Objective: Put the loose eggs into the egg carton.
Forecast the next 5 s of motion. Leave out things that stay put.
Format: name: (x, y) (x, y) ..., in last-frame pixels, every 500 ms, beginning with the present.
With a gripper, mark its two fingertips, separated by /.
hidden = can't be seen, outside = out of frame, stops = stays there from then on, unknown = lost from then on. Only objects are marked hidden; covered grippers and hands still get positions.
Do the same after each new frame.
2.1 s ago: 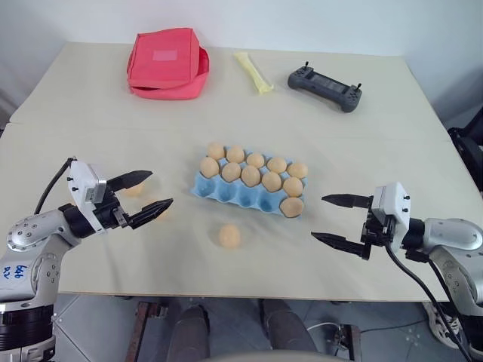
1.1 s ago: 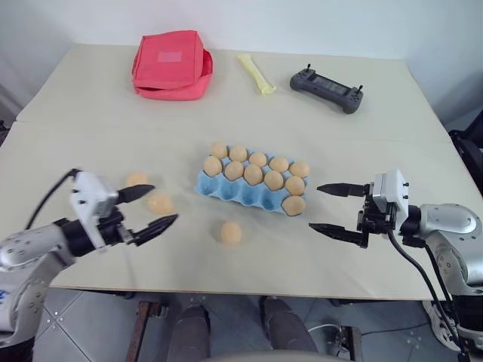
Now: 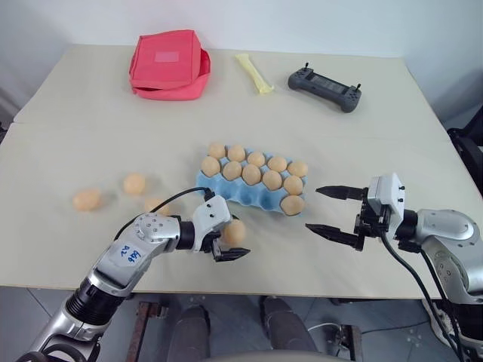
brown egg: (234, 232) (243, 225) (266, 179) (272, 194) (268, 200) stops
brown egg: (156, 207) (156, 207) hidden (156, 207) hidden (156, 207) (156, 207) (156, 207) (162, 202) (195, 173) (242, 180)
left gripper: (239, 219)/(251, 250) (241, 216)/(253, 235) (266, 173)/(278, 189) (274, 172)/(288, 197) (251, 168)/(269, 197) (162, 188)/(186, 211) (122, 207)/(151, 224) (150, 189)/(175, 205) (168, 190)/(187, 206) (205, 162)/(218, 179) (254, 165)/(263, 188)
right gripper: (315, 190)/(305, 225) (321, 194)/(310, 228) (331, 191)/(317, 225) (336, 192)/(319, 225) (335, 188)/(319, 222) (325, 186)/(312, 220) (318, 185)/(308, 220) (318, 187)/(308, 222) (323, 187)/(311, 221) (324, 186)/(312, 220) (328, 187)/(313, 221)

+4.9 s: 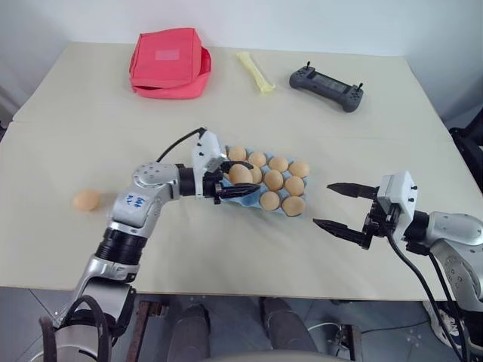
brown egg: (240, 176) (248, 192) stops
brown egg: (87, 200) (87, 200) (87, 200) (87, 200) (82, 203) (77, 205) (86, 179) (213, 168) (222, 179) (224, 189) (224, 189)
left gripper: (253, 167)/(261, 186) (248, 157)/(260, 189) (194, 154)/(214, 180) (99, 209)/(131, 222) (65, 196)/(103, 203) (71, 198)/(100, 202) (82, 172)/(105, 178) (214, 158)/(227, 174) (226, 168)/(235, 187) (219, 149)/(233, 176) (125, 177)/(153, 194)
right gripper: (327, 186)/(312, 220) (330, 189)/(314, 222) (326, 183)/(312, 217) (315, 183)/(306, 218) (313, 181)/(305, 216) (310, 183)/(302, 216) (313, 184)/(304, 218) (317, 184)/(306, 218) (323, 190)/(309, 222) stops

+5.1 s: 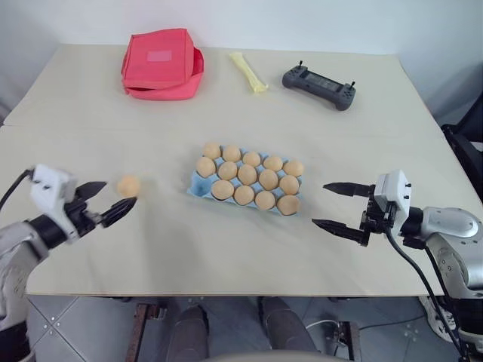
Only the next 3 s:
brown egg: (129, 186) (128, 186) (128, 186) (140, 181) (180, 163) (205, 182) (206, 185)
left gripper: (106, 183)/(137, 198) (107, 185)/(137, 196) (123, 173)/(151, 183) (141, 171)/(160, 179) (186, 151)/(198, 162) (205, 154)/(222, 174) (177, 149)/(196, 173)

